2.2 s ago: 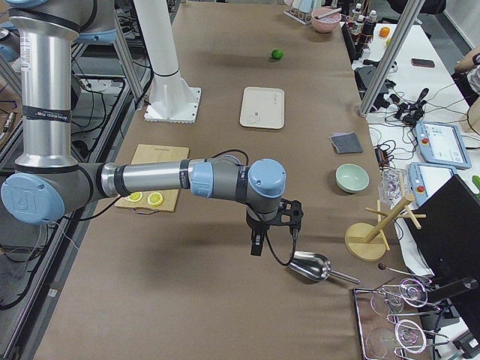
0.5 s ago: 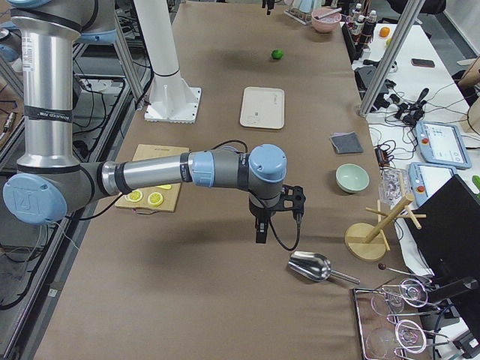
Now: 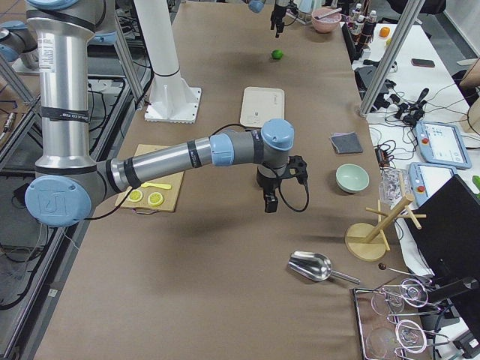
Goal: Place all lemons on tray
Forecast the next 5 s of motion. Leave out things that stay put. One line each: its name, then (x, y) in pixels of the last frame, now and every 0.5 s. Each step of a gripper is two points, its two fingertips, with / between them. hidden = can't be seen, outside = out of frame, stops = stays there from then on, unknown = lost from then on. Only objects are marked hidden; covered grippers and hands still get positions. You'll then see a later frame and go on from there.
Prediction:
yellow lemon: hidden hidden (265, 180) (265, 180) (265, 180) (265, 180) (265, 180) (265, 180) (265, 180) (267, 178) (273, 169)
green lime: (277, 54) (277, 54) (277, 54) (277, 54) (277, 52) (278, 43) (279, 33) (278, 42) (276, 57) (274, 71) (270, 83)
robot's left gripper: (271, 31)/(275, 39) (275, 38)/(278, 45) (274, 45)/(276, 53) (274, 49)/(276, 57) (274, 53)/(275, 57) (275, 45)/(276, 48) (275, 31)/(277, 35) (278, 36)/(280, 40) (278, 53)/(281, 57) (268, 72)/(271, 76) (265, 84)/(269, 89)
robot's right gripper: (262, 187)/(268, 210) (258, 174)/(269, 193) (258, 171)/(273, 185) (262, 175)/(281, 185) (261, 175)/(280, 184) (261, 172)/(279, 181) (261, 171)/(279, 180) (261, 173)/(279, 181) (259, 174)/(277, 182) (259, 176)/(275, 183) (263, 172)/(276, 178)

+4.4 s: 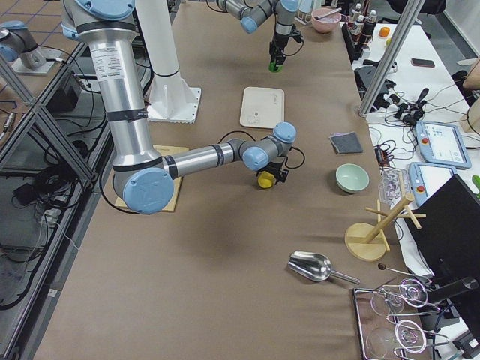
yellow lemon: (265, 180) (271, 171) (277, 162) (281, 146) (284, 132) (277, 123) (270, 114) (267, 113) (265, 116) stops
green lime: (275, 67) (271, 79) (268, 90) (268, 93) (268, 95) hidden hidden hidden hidden hidden hidden
robot's left gripper: (271, 67)/(274, 72) (265, 82)/(269, 86) (264, 90)/(269, 94) (259, 85)/(267, 93) (262, 61)/(266, 71) (272, 37)/(272, 46) (271, 18)/(271, 26) (270, 6)/(270, 12) outside/(256, 5) outside/(253, 3) outside/(252, 2)
robot's right gripper: (258, 176)/(275, 183) (262, 174)/(275, 180) (272, 158)/(285, 163) (283, 138)/(297, 142) (279, 127)/(289, 136) (274, 115)/(279, 125) (270, 108)/(273, 119) (267, 110)/(271, 121) (265, 112)/(268, 122) (267, 109)/(272, 123) (280, 108)/(285, 124)

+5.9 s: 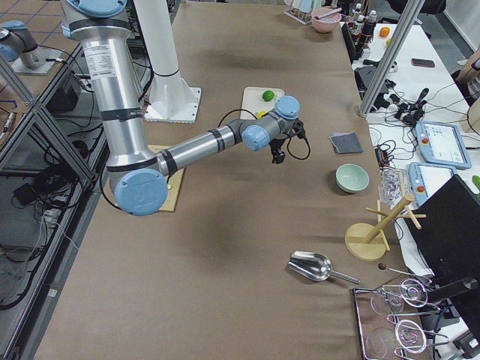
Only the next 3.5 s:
robot's right gripper: (266, 143)/(275, 160) (257, 172)/(264, 191) (259, 201)/(261, 224) (257, 214)/(257, 238) (262, 214)/(261, 239) (265, 216)/(265, 241) stops

